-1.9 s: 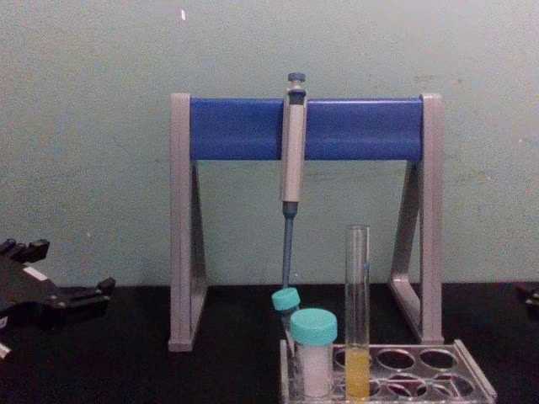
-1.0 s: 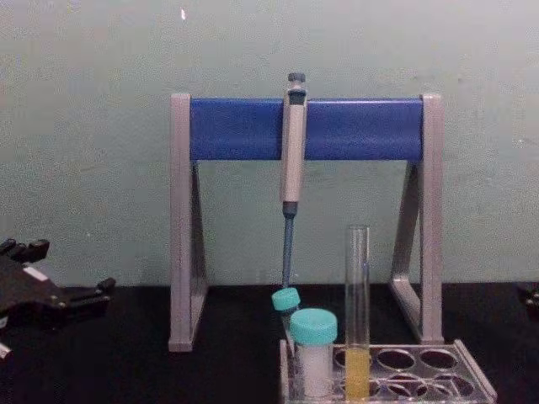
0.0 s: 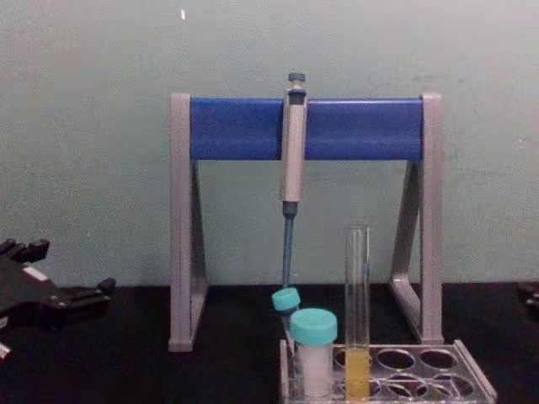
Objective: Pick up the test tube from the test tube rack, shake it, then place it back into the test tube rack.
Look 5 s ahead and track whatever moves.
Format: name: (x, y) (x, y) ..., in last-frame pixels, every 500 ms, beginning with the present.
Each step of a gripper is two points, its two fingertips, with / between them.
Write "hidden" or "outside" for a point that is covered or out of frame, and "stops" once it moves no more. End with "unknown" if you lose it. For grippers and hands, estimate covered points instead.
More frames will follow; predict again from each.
robot's right gripper: (524, 289)/outside (523, 289)/outside (500, 306)/outside (433, 316)/(499, 278) (365, 309)/(428, 275) (333, 303)/(394, 273) (322, 299)/(383, 273) (317, 300)/(378, 275) (323, 297)/(372, 276) (339, 290)/(360, 282) (344, 289)/(358, 283)

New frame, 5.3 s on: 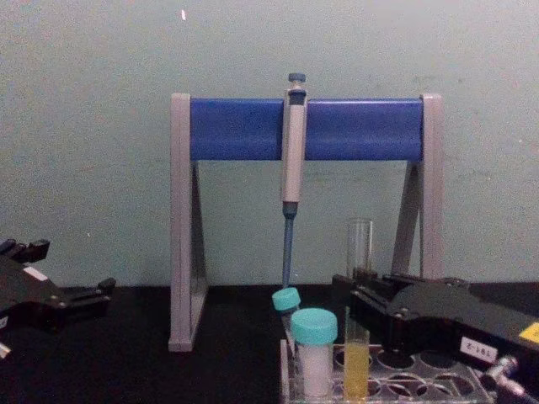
glass test tube with yellow liquid: (358, 318) (363, 300) (375, 236) (381, 190) (382, 188) (432, 190) (413, 192) (376, 194) (399, 189) (401, 204) (398, 224)
robot's right gripper: (340, 284)/(354, 278) (344, 262)/(359, 255) (357, 183)/(372, 177) (366, 145)/(381, 140) (367, 146)/(381, 142) (417, 145)/(432, 141) (389, 160)/(404, 154) (361, 150)/(376, 146) (382, 146)/(397, 142) (424, 153)/(439, 149) (382, 175)/(397, 169)

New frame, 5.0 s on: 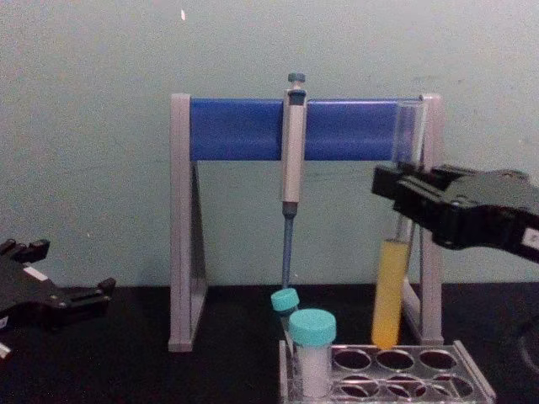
glass test tube with yellow liquid: (398, 224) (401, 208) (405, 193) (420, 188) (450, 214) (443, 211) (427, 199) (411, 187) (410, 186) (409, 186) (403, 188)
robot's right gripper: (382, 175)/(397, 169) (364, 152)/(379, 147) (391, 148)/(406, 144) (405, 146)/(420, 141) (444, 164)/(459, 159) (376, 185)/(392, 179) (371, 151)/(386, 147) (397, 143)/(412, 139) stops

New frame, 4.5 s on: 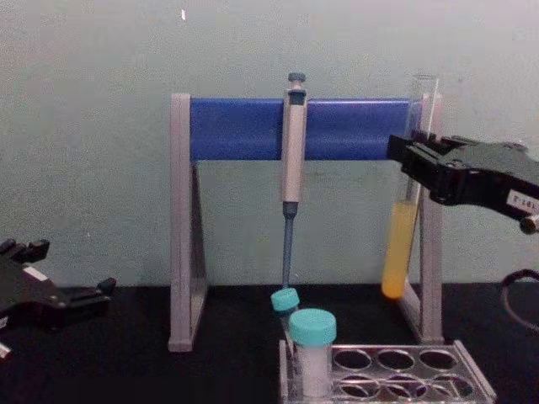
glass test tube with yellow liquid: (409, 186) (403, 188) (396, 198) (381, 245) (374, 282) (370, 300) (366, 314) (363, 324) (362, 324) (356, 324) (352, 324)
robot's right gripper: (395, 142)/(411, 139) (394, 143)/(409, 139) (379, 151)/(394, 146) (361, 210)/(376, 204) (356, 231)/(370, 225) (352, 258)/(367, 251) (349, 281)/(364, 274) (345, 294)/(359, 288) (345, 295)/(359, 289) (333, 300)/(366, 285) (320, 307)/(379, 280)

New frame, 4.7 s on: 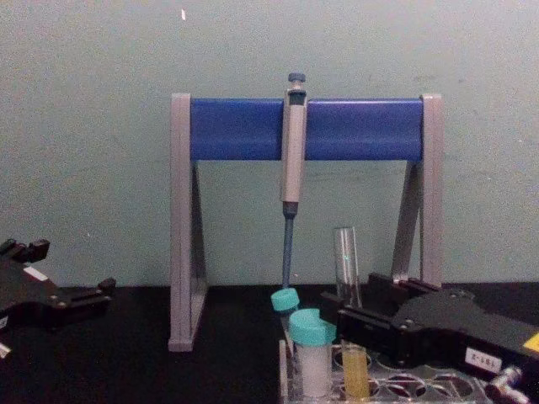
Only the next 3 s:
robot's right gripper: (326, 303)/(372, 282) (320, 307)/(380, 279) (329, 235)/(391, 209) (455, 150)/(534, 130) (503, 278)/outside (496, 357)/outside (492, 365)/outside

